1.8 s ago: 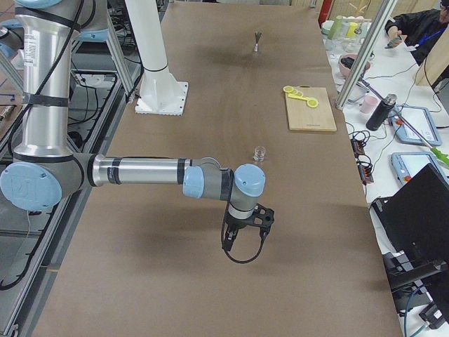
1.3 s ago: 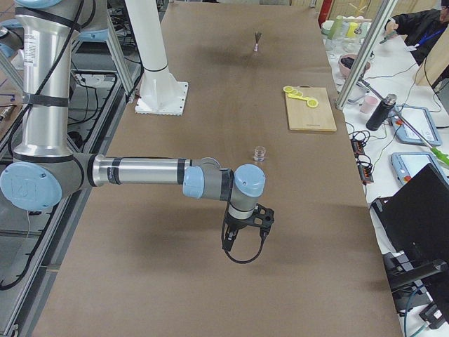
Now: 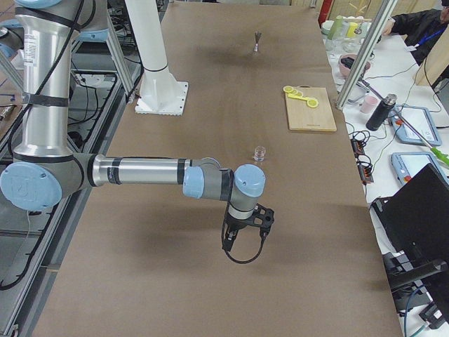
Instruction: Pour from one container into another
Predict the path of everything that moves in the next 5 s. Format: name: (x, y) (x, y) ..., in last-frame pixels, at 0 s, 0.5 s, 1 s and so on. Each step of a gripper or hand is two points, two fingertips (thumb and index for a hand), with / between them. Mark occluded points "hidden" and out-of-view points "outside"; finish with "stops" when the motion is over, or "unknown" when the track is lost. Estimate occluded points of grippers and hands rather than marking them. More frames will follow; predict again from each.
person's hand: (385, 33)/(380, 34) (384, 33)/(379, 35) (385, 33)/(380, 36) (390, 32)/(386, 34) (408, 25)/(407, 25) (425, 19)/(427, 15) (440, 14)/(444, 8) (444, 13)/(447, 7) stops
robot's right gripper: (234, 225)/(227, 248) (234, 225)/(227, 248) (234, 225)/(227, 248) (234, 225)/(227, 248) (235, 225)/(227, 247) (235, 224)/(228, 247) (241, 221)/(234, 243) (241, 217)/(236, 239) (250, 198)/(247, 221) (270, 171)/(271, 194) (272, 145)/(283, 163)

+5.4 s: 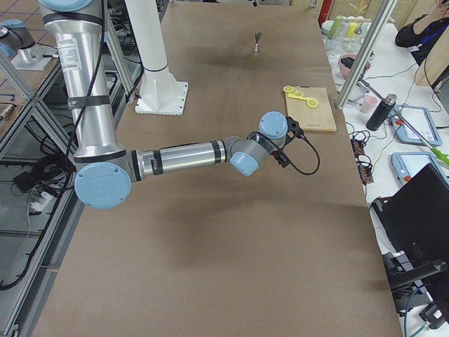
robot's left gripper: (265, 1)/(258, 6) (257, 9)/(249, 17) (251, 17)/(245, 24) (245, 22)/(240, 29) (241, 26)/(237, 33) (243, 31)/(240, 38) (245, 37)/(243, 44) (246, 38)/(245, 46) (247, 39)/(247, 46) (253, 37)/(255, 46) (261, 37)/(265, 45)
robot's right gripper: (268, 146)/(281, 162) (259, 150)/(276, 162) (247, 158)/(266, 165) (251, 169)/(271, 171) (260, 167)/(279, 167) (256, 160)/(275, 160) (253, 159)/(271, 159) (253, 157)/(272, 159) (252, 155)/(270, 156) stops

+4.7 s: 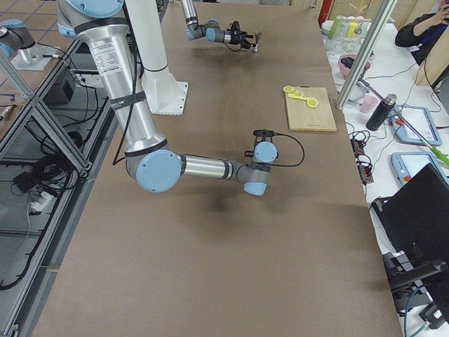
robot's left gripper: (258, 37)/(260, 45) (262, 37)/(266, 45) (263, 37)/(266, 44) (262, 36)/(266, 41) (262, 35)/(266, 41) (262, 35)/(266, 41) (261, 36)/(266, 41) (261, 36)/(266, 42) (263, 38)/(266, 42) (265, 40)/(265, 41) (267, 42)/(268, 44)
robot's right gripper: (252, 155)/(269, 156) (252, 155)/(266, 156) (258, 156)/(268, 157) (266, 155)/(276, 156) (278, 142)/(289, 144) (281, 128)/(293, 128) (275, 103)/(286, 103) (269, 92)/(280, 93) stops

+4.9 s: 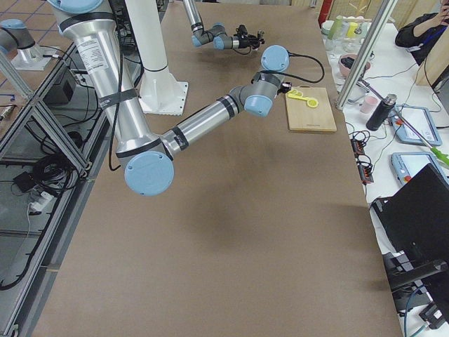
small clear glass cup: hidden (272, 87) (269, 85) (265, 81) (262, 77) (261, 73) (261, 70) (263, 70) (265, 71) stops
metal jigger: (259, 41) hidden hidden hidden hidden hidden (258, 75) stops
robot's left gripper: (266, 41)/(267, 42) (271, 46)/(272, 47) (274, 56)/(274, 58) (271, 65)/(269, 67) (265, 73)/(263, 74) (268, 77)/(265, 78) stops
robot's right gripper: (266, 91)/(277, 93) (264, 87)/(276, 88) (259, 79)/(270, 80) (256, 79)/(267, 80) (256, 78)/(267, 80) (256, 75)/(267, 75) (255, 71)/(265, 71) (254, 75)/(265, 74) (261, 75)/(271, 74) stops

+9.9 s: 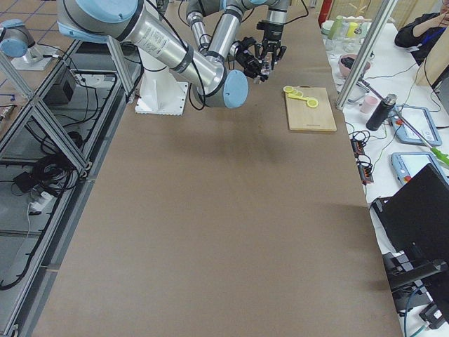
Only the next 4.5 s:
small clear glass cup: (266, 67) (270, 68) (272, 70) (271, 76) (265, 89) (258, 103) (255, 111) hidden hidden hidden
metal jigger: (258, 75) (258, 75) (258, 75) hidden hidden hidden (263, 31) (264, 27) stops
robot's left gripper: (269, 78)/(266, 80) (269, 78)/(266, 80) (271, 77)/(268, 79) (278, 66)/(275, 68) (274, 47)/(272, 49) (271, 37)/(270, 38) (269, 35)/(267, 37) (270, 29)/(269, 31) (272, 24)/(272, 26) (270, 25)/(270, 26)
robot's right gripper: (261, 70)/(270, 71) (262, 72)/(272, 72) (268, 74)/(278, 74) (265, 81)/(276, 79) (260, 89)/(270, 87) (254, 103)/(265, 100) (248, 121)/(259, 119) (251, 140)/(261, 139) (249, 156)/(259, 154) (248, 161)/(258, 159)

